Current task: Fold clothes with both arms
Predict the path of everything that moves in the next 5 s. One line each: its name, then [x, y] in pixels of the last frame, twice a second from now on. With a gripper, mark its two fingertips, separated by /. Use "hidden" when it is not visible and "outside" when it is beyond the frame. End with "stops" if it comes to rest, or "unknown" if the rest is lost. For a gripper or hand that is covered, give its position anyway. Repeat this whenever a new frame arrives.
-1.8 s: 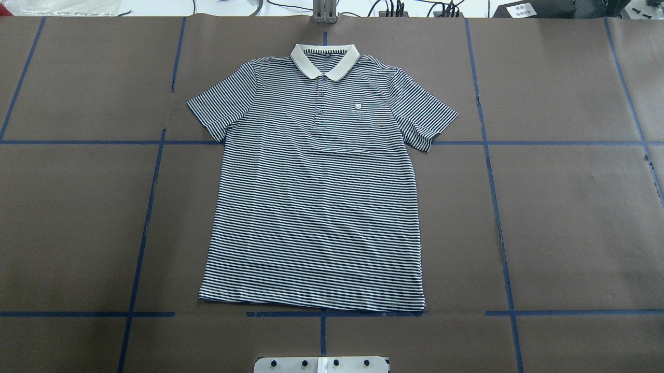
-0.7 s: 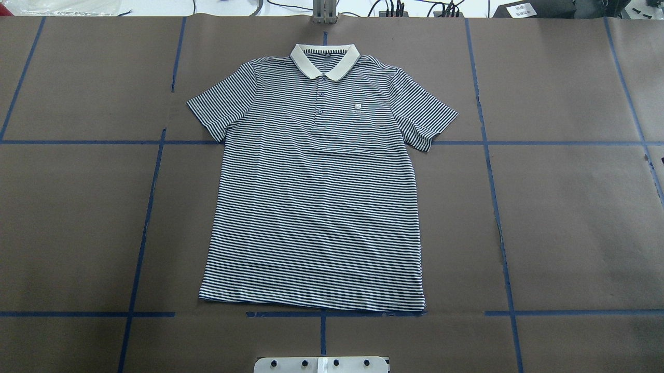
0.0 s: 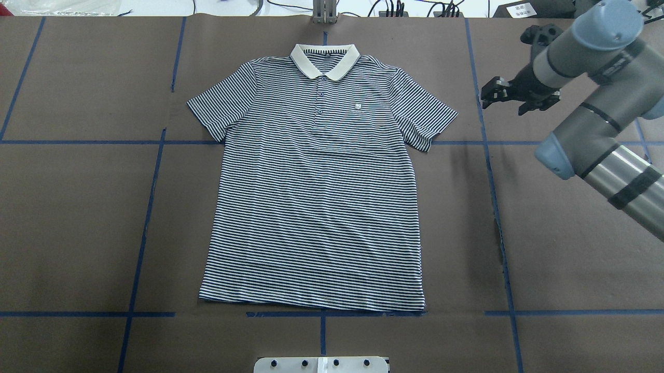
robot's left gripper: outside outside outside outside outside outside outside outside/[34, 110] [134, 103]/[167, 96] [168, 95]/[195, 90] [179, 103]/[200, 99]
robot's right gripper: [485, 106]/[520, 113] [440, 104]/[466, 114] [440, 108]/[463, 116] [447, 111]/[447, 111] [395, 103]/[395, 104] [365, 97]/[366, 98] [355, 94]/[368, 100] [357, 88]/[389, 104] [390, 85]/[422, 102] [422, 83]/[454, 101] [429, 80]/[460, 98]

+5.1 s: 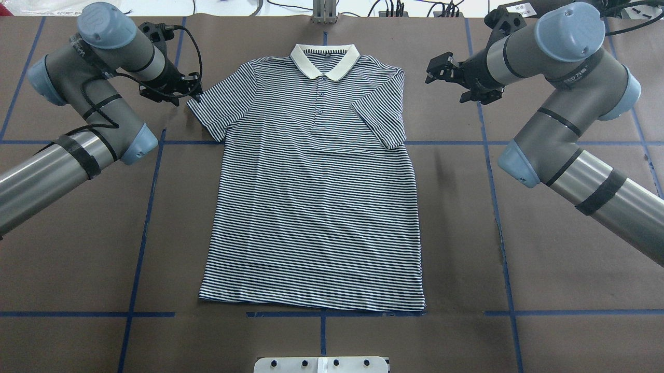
robot's left gripper: [179, 104]/[199, 100] [182, 103]/[199, 100] [185, 104]/[198, 102] [198, 101]/[199, 101] [230, 80]/[230, 80] [252, 80]/[252, 80] [261, 83]/[261, 82] [264, 90]/[270, 89] [259, 125]/[282, 119] [248, 154]/[272, 148] [245, 160]/[270, 154]
robot's right gripper: [428, 80]/[460, 98] [428, 81]/[459, 98] [427, 81]/[458, 98] [427, 80]/[459, 98] [427, 80]/[459, 97] [427, 80]/[459, 98] [427, 80]/[459, 98] [427, 80]/[458, 98] [410, 112]/[443, 132] [390, 210]/[425, 232] [394, 261]/[424, 283]

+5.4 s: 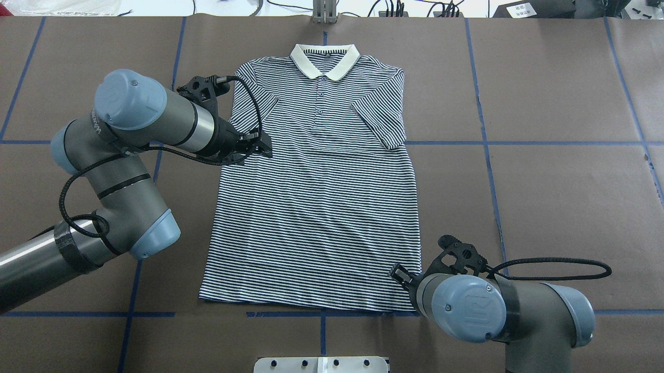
striped polo shirt: [317, 183] [317, 183] [317, 183] [317, 183] [317, 183] [317, 183] [317, 183] [317, 183] [318, 189] [320, 211] [320, 207]
robot's left gripper: [245, 160]/[270, 154] [244, 160]/[270, 154] [245, 160]/[270, 153] [242, 159]/[270, 152] [231, 196]/[259, 185] [205, 268]/[234, 257] [189, 293]/[217, 283] [193, 295]/[212, 289] [206, 293]/[207, 292] [218, 337]/[219, 337] [220, 324]/[220, 324]
robot's right gripper: [400, 278]/[429, 299] [406, 288]/[431, 306] [412, 293]/[429, 305] [419, 301]/[420, 302] [417, 301]/[417, 301] [417, 301]/[418, 301] [417, 300]/[418, 301] [418, 301]/[418, 301] [418, 301]/[418, 302] [433, 323]/[434, 324] [442, 298]/[442, 298]

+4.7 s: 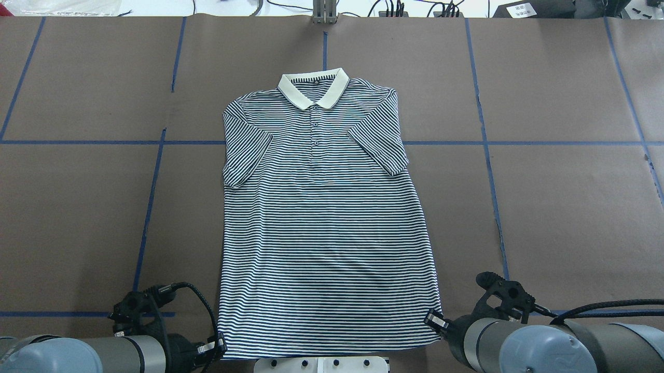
striped polo shirt: [321, 224] [320, 197] [319, 170] [316, 151] stops
robot's left gripper: [219, 349]/[220, 349] [221, 285]/[221, 285] [222, 177]/[223, 177] [209, 116]/[209, 116] [207, 98]/[207, 98] [212, 97]/[213, 97] [206, 101]/[218, 97] [200, 109]/[216, 103] [199, 110]/[216, 104] [197, 110]/[215, 104] [192, 113]/[209, 108]
robot's right gripper: [440, 327]/[441, 328] [436, 269]/[436, 269] [417, 175]/[417, 176] [411, 115]/[412, 115] [404, 96]/[404, 96] [402, 94]/[403, 95] [390, 88]/[411, 102] [402, 143]/[431, 167] [400, 172]/[425, 197] [403, 181]/[419, 196] [410, 184]/[410, 184]

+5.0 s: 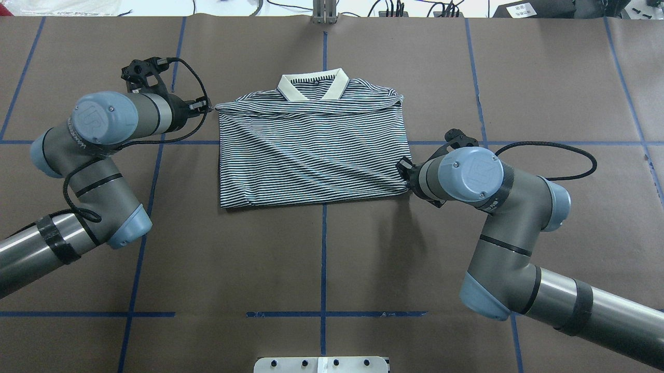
striped polo shirt: [314, 144] [349, 185] [369, 217] [378, 239] [378, 239] [378, 239] [378, 239] [378, 239] [378, 239] [378, 239] [368, 234]
robot's left gripper: [192, 113]/[209, 108] [193, 112]/[211, 107] [217, 131]/[239, 121] [240, 205]/[261, 191] [253, 260]/[275, 248] [250, 263]/[273, 252] [249, 260]/[270, 250] [250, 259]/[270, 250] [251, 259]/[269, 250] [257, 254]/[262, 251] [243, 219]/[244, 218]
robot's right gripper: [410, 184]/[410, 185] [432, 233]/[433, 234] [451, 341]/[453, 342] [444, 302]/[475, 324] [459, 239]/[494, 268] [461, 236]/[496, 265] [467, 225]/[501, 254] stops

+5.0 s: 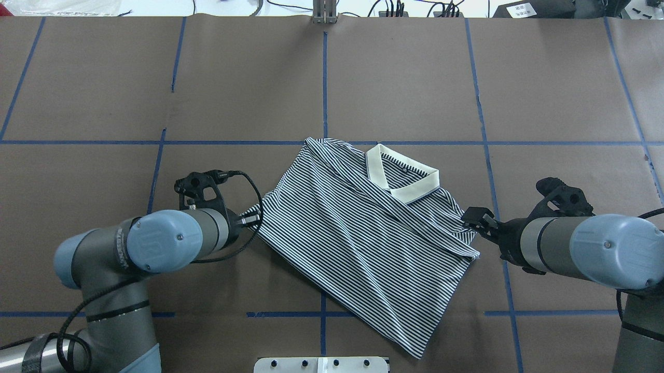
striped polo shirt: [371, 236] [328, 208] [303, 188] [297, 179] stops
robot's left gripper: [246, 224]/[246, 223] [224, 141]/[224, 141] [234, 86]/[235, 86] [208, 101]/[223, 97] [188, 115]/[203, 112] [186, 117]/[202, 113] [189, 120]/[206, 115] stops
robot's right gripper: [466, 224]/[501, 252] [465, 224]/[500, 253] [456, 222]/[491, 251] [399, 214]/[433, 242] [336, 239]/[376, 254] [327, 260]/[369, 260] [316, 262]/[356, 259] [317, 261]/[356, 258] [350, 261]/[390, 257] [386, 258]/[428, 250] [345, 228]/[386, 222]

